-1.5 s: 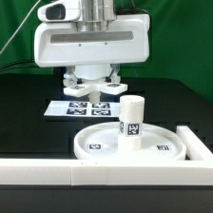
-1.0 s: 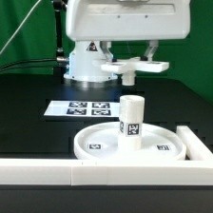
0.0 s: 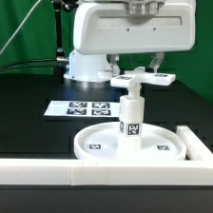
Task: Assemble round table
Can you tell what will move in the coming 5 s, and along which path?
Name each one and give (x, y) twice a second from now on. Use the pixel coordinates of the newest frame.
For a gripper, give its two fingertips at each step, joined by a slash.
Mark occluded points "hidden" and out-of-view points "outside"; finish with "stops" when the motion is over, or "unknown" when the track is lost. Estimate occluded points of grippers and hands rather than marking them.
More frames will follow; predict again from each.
white cross-shaped table base: (136, 80) (135, 84) (134, 88) (133, 90) (133, 90) (133, 91) (133, 91) (133, 91) (134, 91) (131, 91) (131, 92)
gripper: (123, 80)/(147, 78) (121, 86)/(145, 85) (120, 93)/(144, 91) (120, 93)/(144, 91) (120, 93)/(144, 91) (120, 91)/(147, 92) (122, 91)/(144, 94) (125, 90)/(142, 94) (131, 91)/(135, 94) (136, 91)/(127, 95) (138, 91)/(125, 95)

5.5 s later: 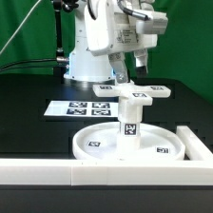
gripper: (141, 77)/(126, 81) (134, 79)/(140, 83) (131, 78)/(157, 80) (124, 79)/(162, 78) (123, 82)/(162, 79) (123, 86)/(154, 80) (122, 87)/(146, 80) (122, 92)/(142, 86) (118, 98)/(139, 90) (120, 97)/(135, 92) (117, 96)/(139, 93)

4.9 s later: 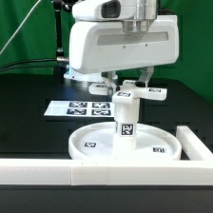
white cross-shaped table base: (127, 92) (130, 92) (132, 93) stops
white round tabletop: (125, 145) (127, 145) (129, 145) stops
white cylindrical table leg: (126, 122) (128, 122) (131, 122) stops
gripper: (118, 96)/(138, 92) (117, 95)/(144, 94) (120, 94)/(146, 95) (123, 94)/(144, 96) (129, 93)/(137, 97) (134, 92)/(130, 98) (137, 82)/(132, 88) (134, 82)/(137, 88) (130, 80)/(151, 83) (123, 82)/(157, 82) (123, 84)/(162, 83)

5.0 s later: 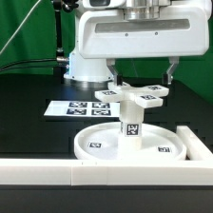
gripper: (123, 84)/(162, 83) (122, 85)/(157, 81) (122, 87)/(150, 82) (125, 90)/(144, 83) (127, 94)/(140, 86) (125, 99)/(139, 90) (126, 97)/(136, 91) (120, 97)/(138, 93) (119, 95)/(145, 95) (121, 95)/(146, 96) (124, 94)/(145, 97)

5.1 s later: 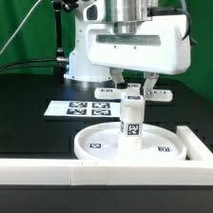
gripper: (124, 94)/(144, 97) (130, 93)/(138, 98) (133, 92)/(135, 98) (138, 76)/(145, 80) (136, 75)/(159, 81) (130, 77)/(166, 80) (124, 80)/(163, 80) (125, 84)/(160, 80) (129, 84)/(154, 79) (133, 86)/(144, 79) (135, 86)/(136, 80)

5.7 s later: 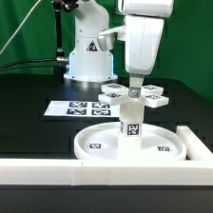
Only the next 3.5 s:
gripper: (135, 96)/(134, 88) (133, 101)/(132, 92) (131, 100)/(132, 93) (125, 98)/(138, 93) (123, 97)/(143, 94) (119, 96)/(145, 96) (120, 95)/(145, 97) (117, 68)/(155, 70)

